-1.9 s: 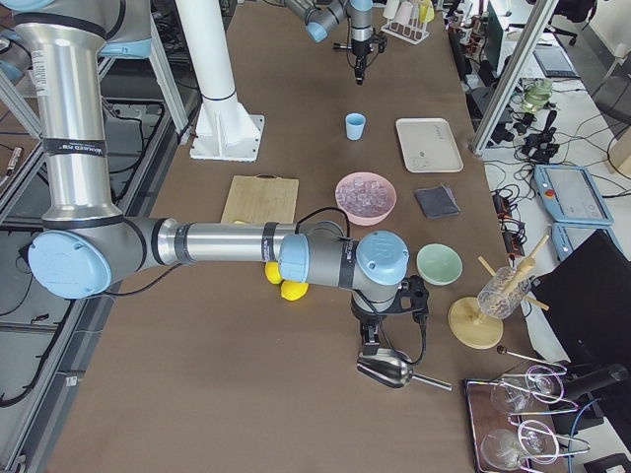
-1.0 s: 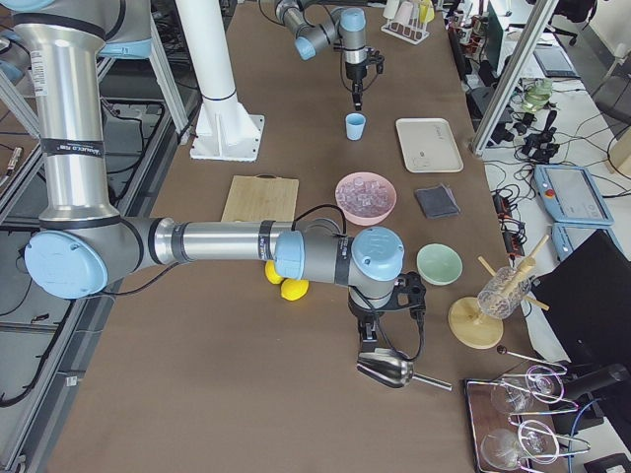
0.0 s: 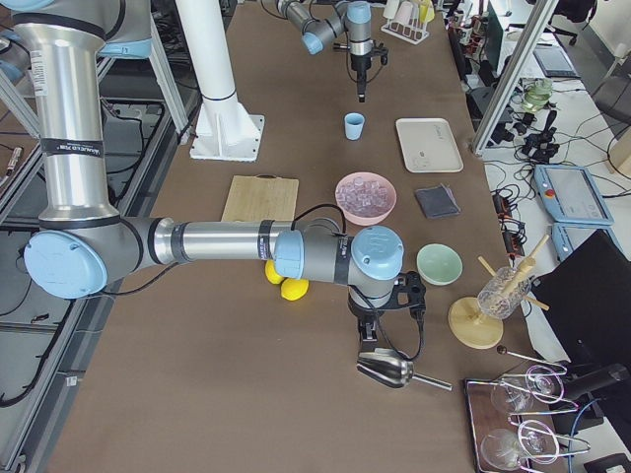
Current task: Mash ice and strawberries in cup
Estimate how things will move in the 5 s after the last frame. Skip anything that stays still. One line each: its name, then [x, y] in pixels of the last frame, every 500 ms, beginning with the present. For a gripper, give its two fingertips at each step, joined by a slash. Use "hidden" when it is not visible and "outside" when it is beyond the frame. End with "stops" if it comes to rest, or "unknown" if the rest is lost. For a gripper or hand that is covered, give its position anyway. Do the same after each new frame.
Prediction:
steel muddler with black tip: [353, 47] [353, 47] [353, 47] [353, 47] [353, 47] [353, 47] [357, 46] [370, 43] [382, 39] [392, 41] [401, 43]
robot's left gripper: [361, 93]/[359, 104] [377, 52]/[376, 63] [376, 34]/[374, 44] [371, 37]/[369, 46] [365, 38]/[363, 47] [361, 43]/[359, 51] [359, 47]/[358, 52] [361, 49]/[360, 51] [386, 41]/[385, 44] [414, 15]/[412, 18] [410, 33]/[409, 36]

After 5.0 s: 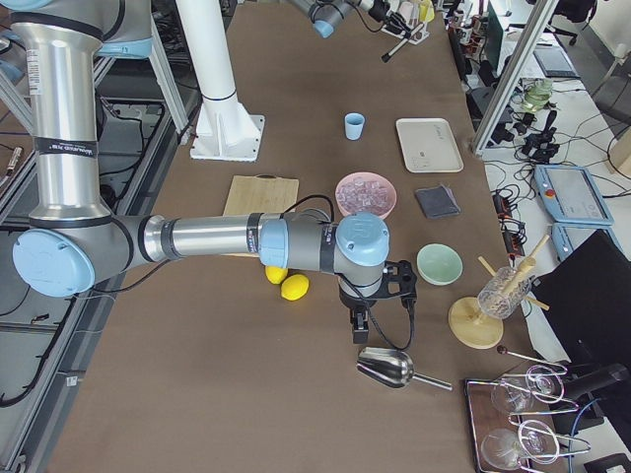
steel muddler with black tip: [401, 43] [388, 65] [375, 86] [370, 94] [366, 101] [370, 97] [374, 93] [369, 99] [370, 91] [374, 77] [378, 63]
robot's left gripper: [409, 36]/[408, 39] [398, 60]/[397, 63] [380, 79]/[379, 82] [373, 89]/[372, 93] [372, 94]/[371, 98] [377, 88]/[375, 91] [379, 86]/[378, 90] [374, 94]/[373, 98] [381, 80]/[380, 83] [397, 68]/[396, 70] [393, 57]/[393, 60]
robot's right gripper: [355, 297]/[358, 335] [353, 298]/[356, 336] [350, 299]/[352, 337] [347, 302]/[348, 340] [344, 304]/[346, 341] stops

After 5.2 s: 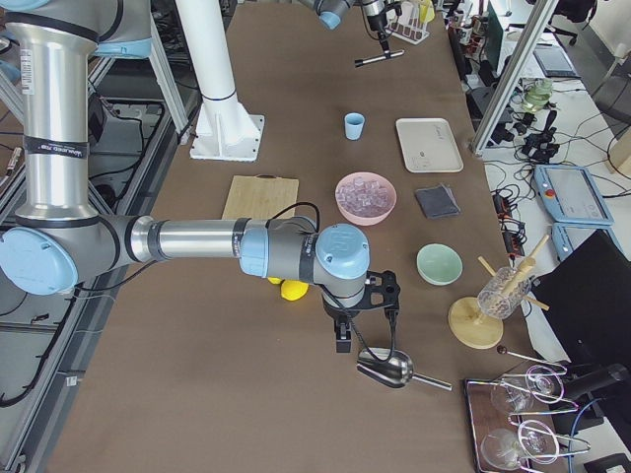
steel muddler with black tip: [380, 58] [368, 54] [356, 49] [347, 47] stops
robot's left gripper: [386, 57]/[386, 59] [365, 53]/[365, 56] [355, 47]/[355, 50] [353, 46]/[352, 49] [359, 38]/[357, 46] [378, 21]/[380, 28] [384, 1]/[387, 6] outside outside outside outside

